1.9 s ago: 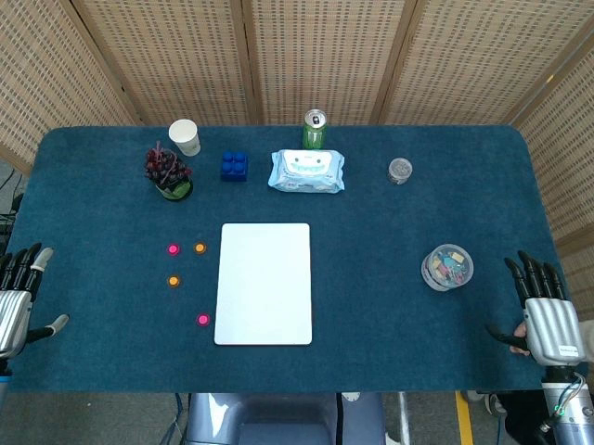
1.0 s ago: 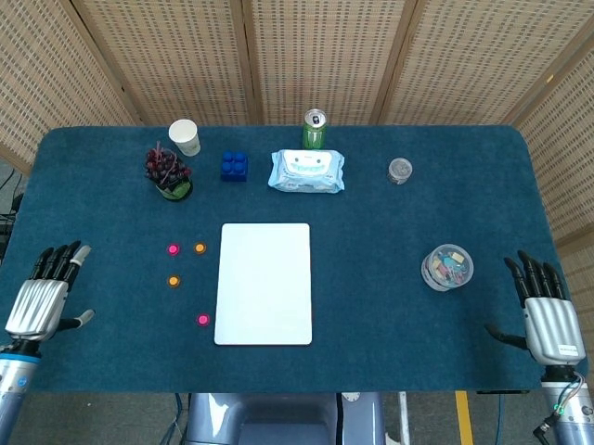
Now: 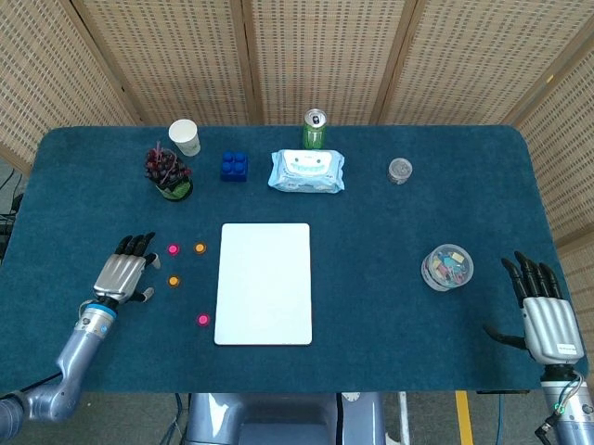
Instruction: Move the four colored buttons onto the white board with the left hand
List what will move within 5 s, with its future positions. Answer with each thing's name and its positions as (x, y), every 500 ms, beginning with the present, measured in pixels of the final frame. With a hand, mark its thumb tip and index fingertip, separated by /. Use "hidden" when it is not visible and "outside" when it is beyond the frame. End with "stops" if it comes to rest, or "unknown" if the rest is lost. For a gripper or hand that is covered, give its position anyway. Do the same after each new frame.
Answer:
orange button: (174, 281) (174, 281) (174, 280) (187, 262) (218, 249) (235, 248) stops
orange button: (200, 248) (200, 248) (200, 248) (200, 248) hidden hidden (200, 248) (200, 248) (200, 248) (200, 248) (218, 250)
left robot hand: (151, 290)/(158, 266) (167, 289)/(172, 268) (172, 288)/(176, 271) (184, 270)/(189, 254) (216, 257)/(220, 241) (232, 258)/(241, 217) (209, 253)/(217, 220) (197, 254)/(202, 228) (196, 256)/(201, 235) (198, 255)/(202, 239) (216, 258)/(221, 242)

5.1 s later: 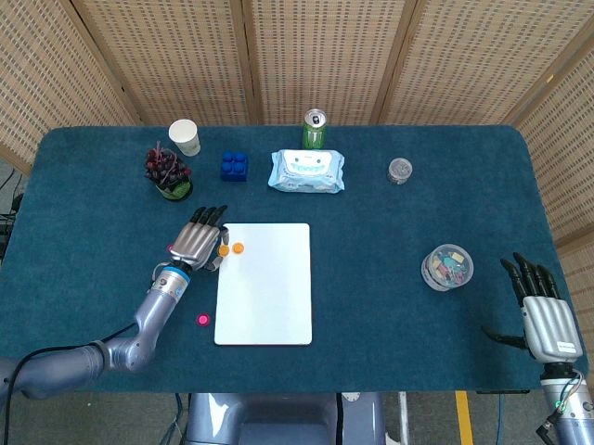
orange button: (223, 250) (250, 247) (260, 248) stops
pink button: (173, 249) (173, 249) (173, 249) (173, 249) (173, 249) (173, 249) (173, 249) (173, 249) (175, 249) (177, 248) (199, 255)
left robot hand: (221, 259)/(226, 243) (247, 255)/(252, 239) (257, 256)/(263, 235) (257, 260)/(271, 212) (231, 252)/(246, 204) (174, 249)/(179, 222) (164, 258)/(170, 234) (169, 258)/(174, 239) (171, 257)/(175, 241) (174, 255)/(177, 239) (194, 262)/(200, 247)

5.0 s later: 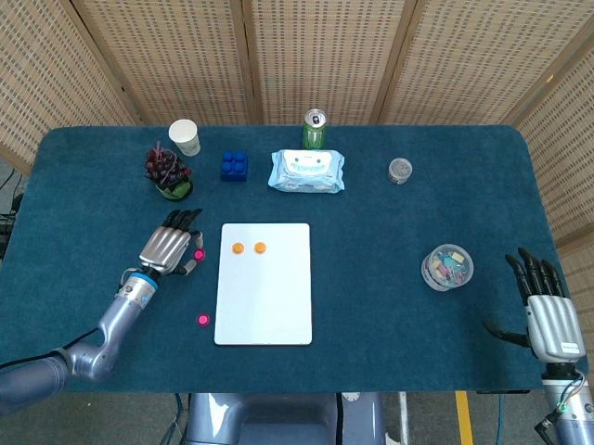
pink button: (199, 255) (226, 261) (235, 261) stops
pink button: (202, 320) (202, 320) (202, 320) (202, 320) (202, 320) (202, 320) (202, 320) (202, 321) (201, 322) (203, 314) (228, 280)
left robot hand: (194, 262)/(200, 247) (221, 268)/(227, 252) (230, 269)/(237, 253) (231, 270)/(240, 251) (224, 278)/(235, 256) (197, 310)/(211, 285) (193, 327)/(207, 303) (194, 331)/(206, 310) (196, 331)/(205, 314) (200, 322)/(208, 306) (225, 288)/(233, 272)

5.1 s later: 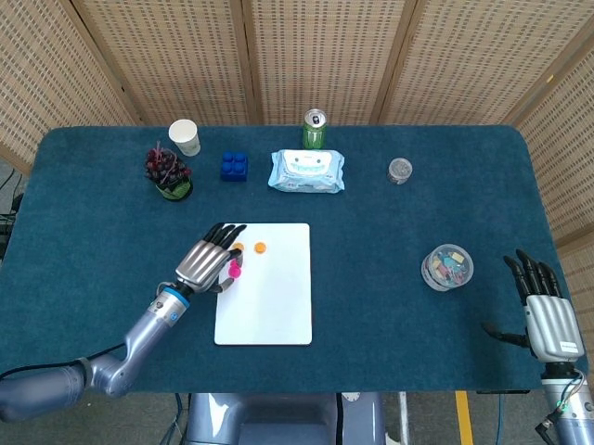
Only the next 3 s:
pink button: (234, 272) (253, 265) (258, 263) stops
left robot hand: (231, 280)/(239, 264) (250, 274)/(257, 258) (257, 271)/(262, 255) (258, 272)/(263, 256) (259, 272)/(265, 253) (247, 270)/(259, 233) (185, 261)/(193, 201)

